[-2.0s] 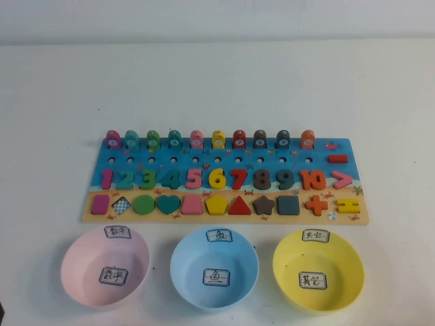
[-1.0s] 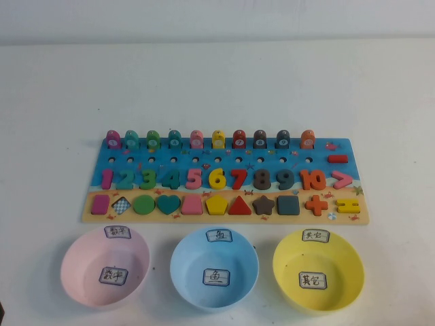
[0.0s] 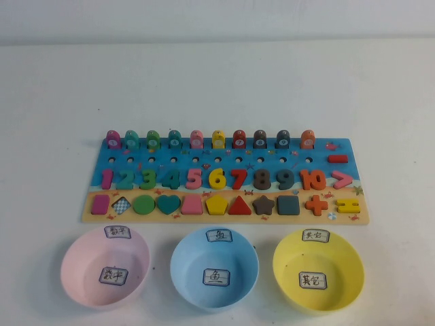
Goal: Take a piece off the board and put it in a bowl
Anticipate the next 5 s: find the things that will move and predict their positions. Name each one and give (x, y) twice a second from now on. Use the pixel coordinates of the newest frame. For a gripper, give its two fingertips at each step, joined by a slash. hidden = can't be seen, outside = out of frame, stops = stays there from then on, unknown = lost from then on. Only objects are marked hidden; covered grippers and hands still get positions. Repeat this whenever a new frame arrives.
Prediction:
magenta rectangular block: (101, 204) (101, 204) (101, 204) (101, 204) (101, 204) (101, 204) (100, 204) (100, 204) (100, 203) (89, 203) (46, 227)
robot's left gripper: outside (20, 188)/(20, 188) (75, 171)/(75, 171) (91, 177)/(91, 177) (84, 195)/(101, 197) (87, 196)/(104, 198) (90, 200)/(108, 202) (93, 200)/(106, 202) (95, 199)/(107, 200) (86, 181)/(99, 182) (37, 216)/(53, 217)

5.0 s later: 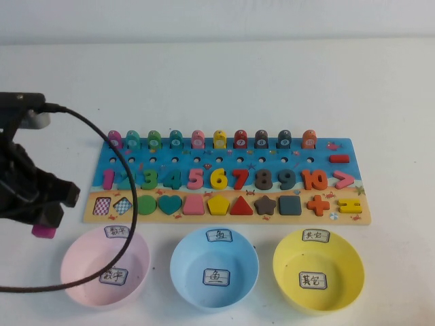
magenta rectangular block: (46, 227) (39, 234) (177, 244) (289, 244) (307, 274) (297, 274) (291, 271) stops
robot's left gripper: (37, 216)/(53, 217) (28, 224)/(45, 225) (166, 233)/(179, 240) (286, 233)/(298, 242) (306, 263)/(317, 274) (298, 268)/(308, 279) (287, 254)/(305, 271) (294, 204)/(297, 207) (165, 179)/(165, 179) (86, 247)/(86, 247) (25, 251)/(25, 251)

